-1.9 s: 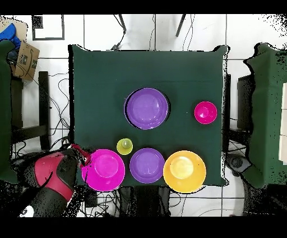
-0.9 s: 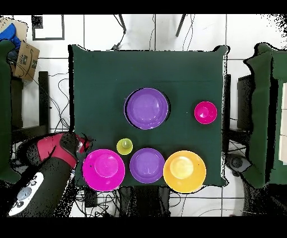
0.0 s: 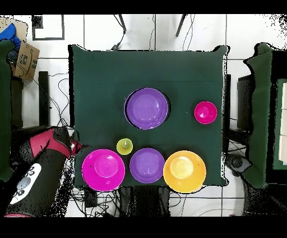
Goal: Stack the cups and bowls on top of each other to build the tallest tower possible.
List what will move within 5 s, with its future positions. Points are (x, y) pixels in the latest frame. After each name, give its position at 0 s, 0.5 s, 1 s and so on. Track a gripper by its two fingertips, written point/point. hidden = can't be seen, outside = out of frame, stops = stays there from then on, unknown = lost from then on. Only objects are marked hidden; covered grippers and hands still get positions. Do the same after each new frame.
gripper: (80, 139)/(87, 142) (78, 145)/(85, 148) (75, 148)/(82, 151) (72, 154)/(78, 157) (74, 156)/(80, 158) (78, 158)/(84, 160) (78, 157)/(83, 159) (77, 157)/(83, 159) (72, 157)/(78, 159) (68, 155)/(74, 158) (69, 154)/(75, 157)

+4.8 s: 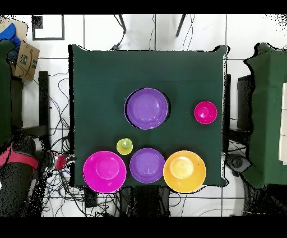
large magenta bowl: (105, 172) (105, 172) (105, 172) (105, 172) (105, 172) (105, 172) (106, 172) (107, 171) (105, 169) (101, 163) (97, 157)
gripper: (69, 154)/(75, 157) (73, 154)/(79, 156) (77, 155)/(83, 157) (79, 158)/(85, 159) (81, 160)/(87, 161) (86, 164)/(91, 164) (91, 167)/(96, 167) (94, 165)/(95, 165) (94, 164)/(94, 164) (87, 156)/(87, 156) (83, 149)/(83, 149)

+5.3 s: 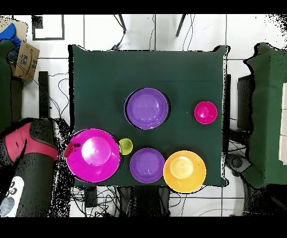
large magenta bowl: (93, 155) (94, 137) (101, 125) (113, 111) (120, 106) (126, 107) (135, 110) (144, 111) (149, 111) (151, 112) (148, 114)
gripper: (78, 143)/(78, 143) (76, 124)/(76, 124) (83, 111)/(83, 111) (94, 99)/(94, 99) (101, 94)/(101, 94) (107, 96)/(107, 96) (117, 100)/(117, 100) (126, 100)/(126, 100) (131, 99)/(131, 99) (130, 103)/(130, 103) (128, 105)/(128, 105)

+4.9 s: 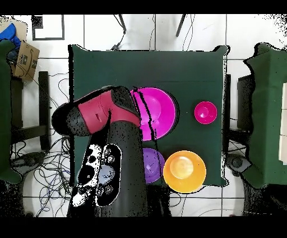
gripper: (129, 104)/(129, 104) (126, 104)/(126, 104) (124, 103)/(124, 103) (127, 104)/(127, 104) (128, 103)/(128, 103) (126, 102)/(126, 102) (122, 104)/(126, 104) (119, 104)/(128, 104) (119, 104)/(128, 105) (120, 105)/(129, 106) (122, 102)/(131, 103)

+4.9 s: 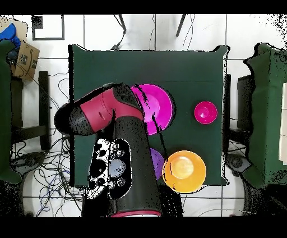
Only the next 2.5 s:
gripper: (122, 102)/(132, 103) (122, 99)/(132, 100) (121, 98)/(130, 99) (120, 101)/(130, 102) (117, 103)/(127, 105) (110, 103)/(121, 105)

